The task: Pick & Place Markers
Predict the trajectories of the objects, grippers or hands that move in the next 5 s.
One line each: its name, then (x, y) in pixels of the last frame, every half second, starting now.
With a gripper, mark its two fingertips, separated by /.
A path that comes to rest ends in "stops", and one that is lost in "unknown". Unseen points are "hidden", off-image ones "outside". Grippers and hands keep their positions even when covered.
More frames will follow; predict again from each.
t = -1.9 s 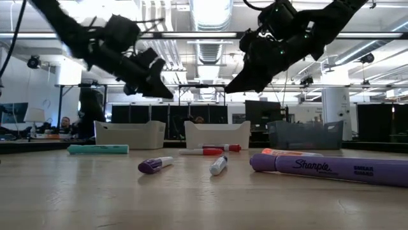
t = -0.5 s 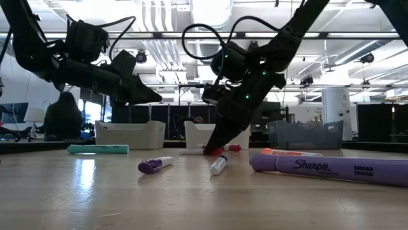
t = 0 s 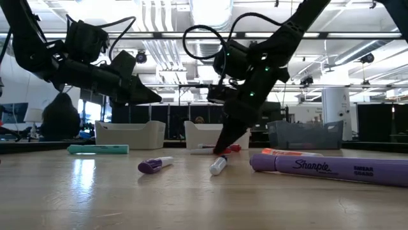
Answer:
white marker with red cap: (211, 151) (255, 117) hidden hidden hidden hidden hidden hidden hidden hidden hidden
robot's left gripper: (161, 99)/(161, 99) (161, 100)/(161, 100) (161, 100)/(161, 100) (161, 99)/(161, 99) (162, 97)/(162, 97) (166, 109)/(166, 109) (171, 100)/(171, 100) (167, 101)/(167, 101) (168, 104)/(168, 104) (176, 113)/(176, 113) (163, 121)/(165, 120)
robot's right gripper: (218, 151)/(218, 151) (262, 116)/(263, 116) (296, 122)/(298, 121) (297, 141)/(301, 141) (291, 118)/(294, 118) (287, 98)/(287, 98) (292, 84)/(292, 84) (291, 76)/(291, 76) (293, 68)/(293, 68) (288, 57)/(288, 57) (279, 71)/(279, 71)

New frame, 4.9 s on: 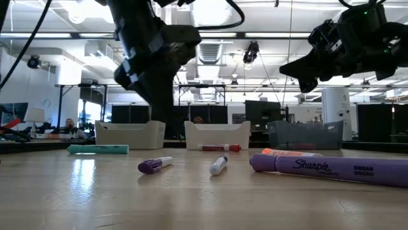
white marker with purple cap: (156, 165) (156, 165) (156, 165) (150, 165) (129, 158) (143, 118) (218, 54) (223, 49) (226, 48) (228, 52) hidden
robot's left gripper: (169, 119)/(169, 119) (147, 136)/(160, 132) (151, 148)/(167, 146) (148, 162)/(163, 162) (144, 165)/(148, 166) (155, 114)/(157, 114) (232, 34)/(233, 32) (228, 35)/(228, 34) (227, 37)/(227, 35) (220, 47)/(222, 42) (200, 63)/(202, 57)
robot's right gripper: (279, 70)/(279, 70) (280, 71)/(280, 71) (281, 75)/(281, 75) (281, 75)/(281, 75) (282, 75)/(282, 75) (282, 77)/(282, 77) (278, 63)/(277, 64) (247, 45)/(244, 55) (219, 44)/(217, 55) (227, 54)/(227, 55) (278, 103)/(279, 102)

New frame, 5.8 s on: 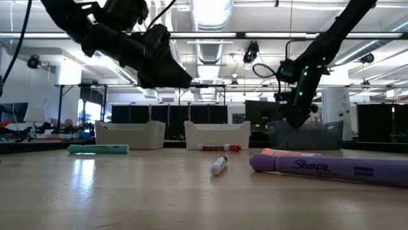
orange and white marker: (293, 155) (293, 155) (293, 155) (293, 155) (293, 155) (293, 155) (293, 155) (293, 155) (293, 155) (310, 153) (265, 98)
robot's left gripper: (189, 85)/(191, 80) (189, 83)/(191, 78) (192, 74)/(192, 74) (192, 73)/(192, 73) (190, 77)/(190, 77) (187, 81)/(187, 81) (180, 82)/(180, 82) (176, 85)/(176, 85) (174, 88)/(174, 88) (173, 91)/(173, 91) (177, 71)/(178, 66)
robot's right gripper: (287, 133)/(291, 132) (282, 109)/(282, 109) (280, 95)/(280, 95) (281, 96)/(281, 96) (290, 100)/(290, 100) (316, 106)/(316, 106) (343, 112)/(344, 115) (302, 125)/(314, 129) (264, 149)/(278, 150) (270, 157)/(272, 156) (235, 77)/(236, 79)

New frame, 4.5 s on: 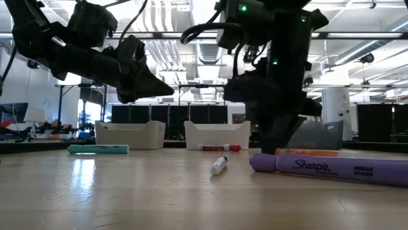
orange and white marker: (310, 153) (265, 98) (231, 17) (226, 13) (219, 16) (174, 58) (131, 107) (129, 127) hidden hidden hidden
robot's left gripper: (173, 91)/(173, 91) (177, 71)/(178, 66) (205, 30)/(205, 21) (231, 14)/(232, 4) (228, 16)/(228, 11) (171, 66)/(173, 64) (130, 109)/(132, 109) (128, 132)/(131, 133) (128, 124)/(133, 126) (147, 100)/(147, 100) (125, 125)/(127, 125)
robot's right gripper: (270, 157)/(272, 156) (235, 77)/(236, 79) outside/(223, 2) outside outside (230, 4)/(231, 14) (225, 28)/(226, 33) (217, 40)/(218, 43) (220, 41)/(221, 43) (254, 65)/(254, 65) (259, 72)/(259, 72)

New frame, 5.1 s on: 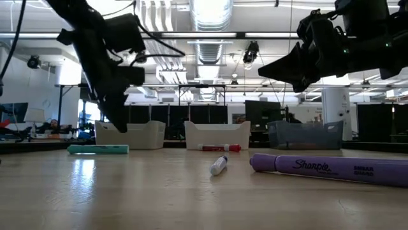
robot's left gripper: (123, 130)/(124, 130) (117, 153)/(118, 156) (120, 147)/(121, 148) (186, 77)/(188, 76) (221, 100)/(223, 100) (222, 130)/(225, 130) (213, 95)/(216, 95) (188, 85)/(188, 85) (174, 91)/(174, 91) stops
robot's right gripper: (258, 72)/(258, 73) (258, 72)/(258, 72) (258, 72)/(258, 72) (258, 72)/(258, 72) (258, 72)/(258, 72) (258, 72)/(258, 72) (258, 72)/(258, 72) (254, 95)/(254, 95) (376, 112)/(373, 115) outside outside

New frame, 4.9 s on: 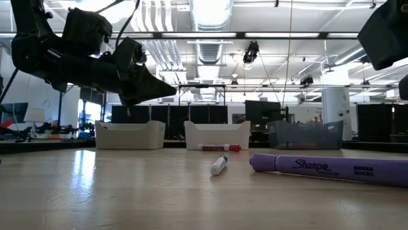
thin dark marker: hidden hidden (275, 65) (283, 84) (296, 117) hidden hidden hidden hidden hidden hidden
robot's left gripper: (175, 91)/(175, 91) (176, 90)/(176, 90) (176, 90)/(176, 90) (175, 90)/(175, 90) (176, 83)/(176, 83) (176, 80)/(176, 80) (176, 81)/(176, 81) (176, 85)/(176, 85) stops
robot's right gripper: outside outside (282, 46)/(282, 47) (278, 89)/(279, 89) (293, 126)/(293, 126) (292, 132)/(293, 132) (289, 136)/(291, 135) (281, 106)/(282, 106) (277, 87)/(277, 89) (312, 108)/(312, 119) (281, 118)/(288, 127)

